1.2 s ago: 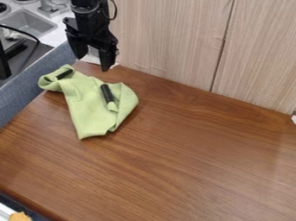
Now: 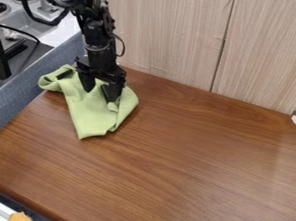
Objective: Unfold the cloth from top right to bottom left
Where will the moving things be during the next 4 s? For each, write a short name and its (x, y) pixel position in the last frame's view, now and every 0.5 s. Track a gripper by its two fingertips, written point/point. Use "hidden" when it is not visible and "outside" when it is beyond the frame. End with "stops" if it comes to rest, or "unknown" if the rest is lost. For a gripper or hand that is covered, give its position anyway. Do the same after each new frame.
green cloth: (91, 101) (91, 101) (91, 99) (99, 96) (107, 95) (99, 99) (86, 105) (84, 107) (84, 107)
black robot gripper: (88, 92)/(112, 102) (93, 98)/(110, 105) (99, 101)/(107, 105) (106, 97)/(111, 100) (99, 86)/(104, 89) (66, 95)/(71, 98) (31, 120)/(37, 123) (29, 132)/(40, 136) (25, 126)/(54, 133)

